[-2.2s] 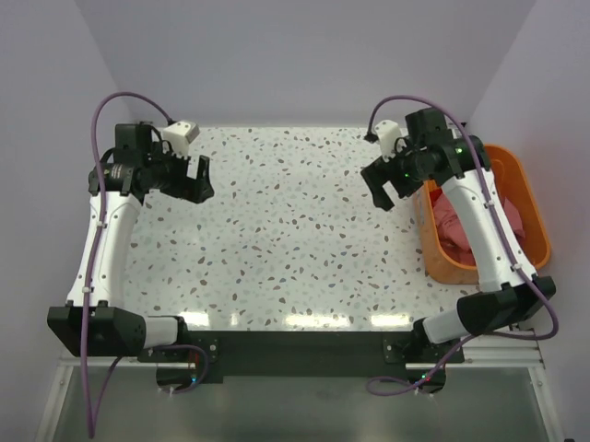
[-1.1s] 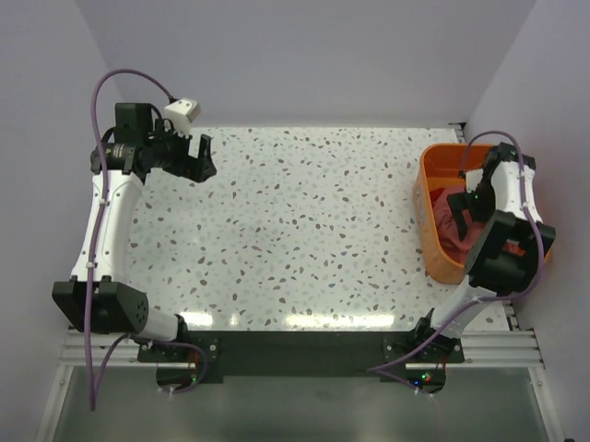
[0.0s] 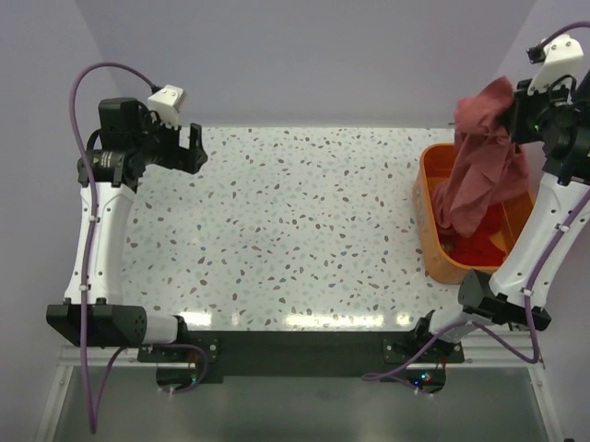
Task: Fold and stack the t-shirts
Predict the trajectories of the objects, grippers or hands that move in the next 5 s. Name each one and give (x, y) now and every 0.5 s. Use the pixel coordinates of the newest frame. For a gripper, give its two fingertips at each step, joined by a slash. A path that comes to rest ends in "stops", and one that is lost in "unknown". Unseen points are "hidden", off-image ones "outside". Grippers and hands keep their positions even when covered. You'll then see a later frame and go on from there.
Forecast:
pink t-shirt: (479, 161) (422, 108) (288, 166) (277, 215) (277, 215) (277, 215) (279, 214) (279, 189) (275, 137) (265, 120) (260, 146)
robot's left gripper: (173, 145)/(206, 154) (156, 136)/(192, 136) (149, 121)/(185, 121) (186, 180)/(211, 188) (211, 190)/(231, 195) (221, 177)/(239, 182) (235, 187)/(240, 189) (210, 155)/(210, 155) (161, 63)/(161, 63) (85, 40)/(85, 40) (99, 42)/(99, 42)
robot's right gripper: (508, 114)/(508, 114) (459, 2)/(459, 2) (298, 109)/(317, 93) (317, 224)/(332, 211) (303, 236)/(320, 226) (302, 216)/(310, 214) (316, 209)/(316, 209) (333, 166)/(333, 166) (377, 90)/(377, 90) (437, 41)/(437, 41) (413, 51)/(413, 51)

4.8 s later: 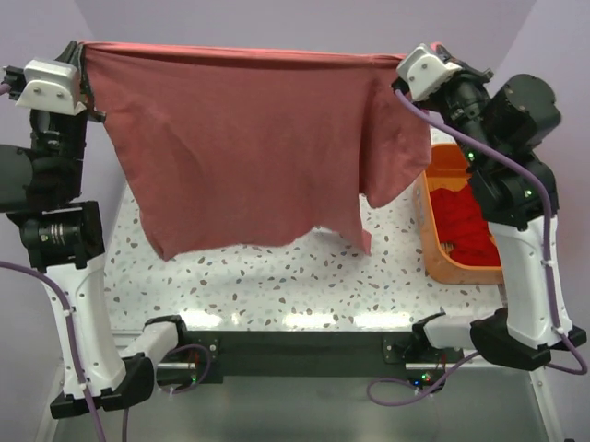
pink t-shirt: (254, 143) (269, 152) (263, 25) (278, 160) (283, 222) (283, 224) (283, 224) (280, 209) (278, 199) stops
robot's left gripper: (71, 39)/(71, 39) (138, 38)/(138, 38) outside (185, 181)/(185, 181) (179, 246)/(185, 260) (185, 241)/(195, 255) (187, 215)/(197, 220) (179, 173)/(191, 176) (189, 191)/(201, 202) (194, 214)/(206, 225) (188, 211)/(201, 223)
robot's right gripper: (437, 44)/(438, 44) (386, 21)/(386, 21) outside (357, 204)/(357, 204) (361, 284)/(356, 253) (353, 262)/(358, 248) (344, 228)/(348, 223) (337, 192)/(344, 187) (337, 211)/(344, 206) (326, 234)/(333, 231) (342, 255)/(342, 255)

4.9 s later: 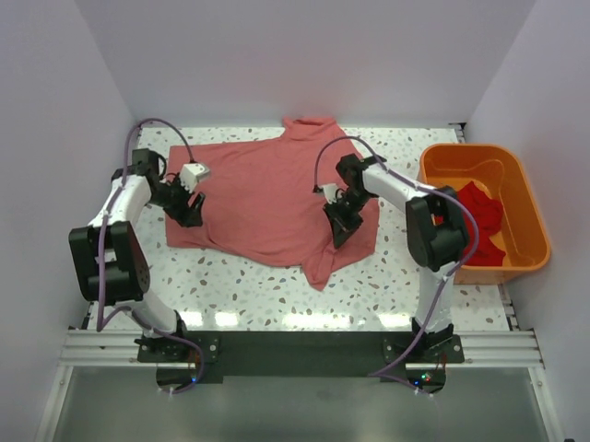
pink t-shirt: (278, 199) (280, 203) (281, 205) (281, 205) (281, 205) (281, 205) (278, 208) (277, 209) (283, 217) stops
robot's left gripper: (190, 211)/(202, 223) (197, 212)/(206, 229) (199, 198)/(208, 211) (199, 212)/(206, 220) (200, 216)/(207, 223) (200, 217)/(200, 217) (167, 267)/(170, 277) (169, 243)/(177, 253) (167, 244)/(177, 250) (176, 225)/(185, 231) (207, 279)/(210, 285)
robot's right gripper: (336, 247)/(336, 247) (369, 291)/(375, 279) (354, 254)/(358, 247) (346, 245)/(351, 239) (347, 244)/(353, 238) (350, 247)/(355, 242) (358, 254)/(363, 247) (367, 283)/(370, 278) (382, 303)/(384, 296) (357, 254)/(359, 249) (363, 262)/(365, 258)

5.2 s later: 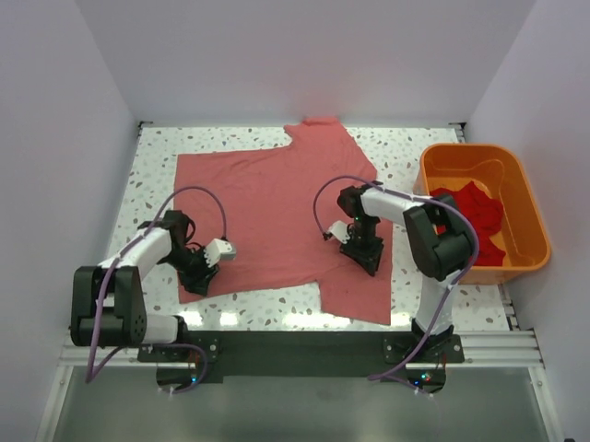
robot's left gripper: (203, 288)/(206, 295) (185, 222)/(192, 232) (185, 233)/(193, 239) (184, 209)/(195, 218) (180, 152)/(197, 157) (184, 154)/(200, 157) (185, 154)/(201, 156) (185, 149)/(200, 152) (195, 151)/(204, 154) (201, 155)/(202, 155) (201, 151)/(201, 151)
robot's right gripper: (371, 276)/(373, 271) (365, 252)/(368, 248) (370, 269)/(372, 264) (353, 236)/(359, 230) (357, 156)/(371, 152) (353, 151)/(369, 148) (354, 148)/(366, 147) (357, 147)/(357, 147) stops

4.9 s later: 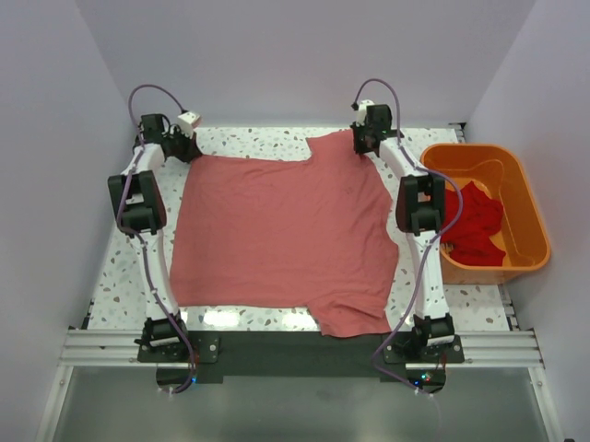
pink t-shirt: (288, 234) (286, 231) (284, 236) (283, 248) stops
robot's left gripper: (201, 152)/(201, 152) (192, 141)/(192, 141) (183, 154)/(183, 154) (183, 187)/(183, 187) (180, 189)/(180, 189) (179, 191)/(179, 191) (181, 203)/(181, 203) (181, 206)/(181, 206) (180, 212)/(180, 212) (203, 170)/(209, 182) (299, 163)/(305, 169)
robot's right gripper: (355, 146)/(355, 146) (359, 132)/(359, 132) (362, 145)/(362, 145) (364, 173)/(364, 173) (360, 186)/(360, 186) (360, 195)/(360, 195) (358, 203)/(358, 203) (359, 204)/(359, 204) (363, 201)/(363, 201) (361, 196)/(374, 189) (365, 185)/(375, 182)

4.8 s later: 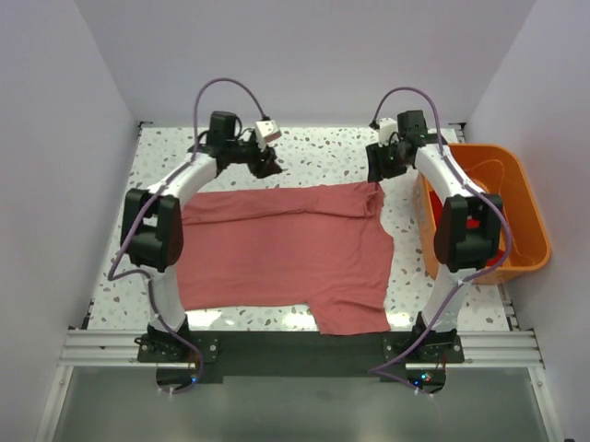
robot's left gripper: (275, 157)/(281, 168) (307, 173)/(314, 177) (324, 179)/(330, 183) (327, 181)/(330, 183) (324, 179)/(330, 182) (323, 182)/(328, 184) (327, 187)/(327, 187) (322, 200)/(322, 200) (320, 233)/(321, 237) (253, 197)/(258, 201) (195, 222)/(200, 223)
robot's right gripper: (368, 180)/(379, 176) (365, 191)/(376, 189) (368, 197)/(378, 196) (370, 200)/(377, 199) (371, 200)/(383, 198) (371, 202)/(371, 202) (369, 202)/(369, 202) (371, 213)/(371, 213) (374, 233)/(379, 227) (363, 210)/(370, 205) (355, 213)/(361, 207)

